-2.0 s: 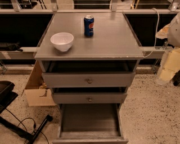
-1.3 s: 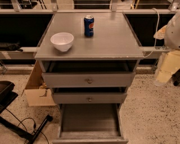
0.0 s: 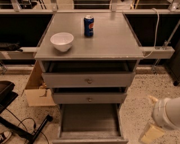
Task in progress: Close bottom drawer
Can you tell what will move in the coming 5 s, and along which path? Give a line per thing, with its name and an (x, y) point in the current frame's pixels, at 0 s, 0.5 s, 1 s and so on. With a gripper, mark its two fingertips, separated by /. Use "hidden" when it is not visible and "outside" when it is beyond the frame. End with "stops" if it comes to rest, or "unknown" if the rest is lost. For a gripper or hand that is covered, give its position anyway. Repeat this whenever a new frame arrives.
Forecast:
robot gripper with yellow fingers: (149, 97)/(142, 141) (145, 113)/(139, 143) (143, 120)/(138, 143) (139, 122)/(134, 143) (126, 131)/(124, 143) (120, 141)/(119, 143) (118, 143)/(117, 143) (114, 143)/(114, 143) (111, 143)/(111, 143) (108, 143)/(108, 143) (105, 143)/(105, 143)

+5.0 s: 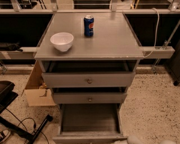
grey bottom drawer: (90, 122) (90, 118) (90, 116) (90, 113) (90, 109) (90, 107) (90, 105) (90, 105) (90, 104) stops
robot gripper with yellow fingers: (105, 143)/(105, 143) (103, 142)/(103, 143) (102, 139)/(102, 140) (101, 134)/(101, 136) (101, 130)/(101, 131) (100, 121)/(100, 122) (99, 116)/(100, 118) (99, 116)/(100, 118) (100, 116)/(99, 119) (101, 114)/(99, 121) (101, 113)/(98, 123)

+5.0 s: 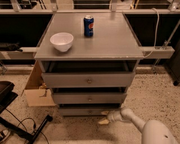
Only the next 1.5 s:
robot gripper with yellow fingers: (101, 113)/(98, 123) (99, 118)/(99, 119) (102, 120)/(103, 121) (106, 120)/(107, 122)

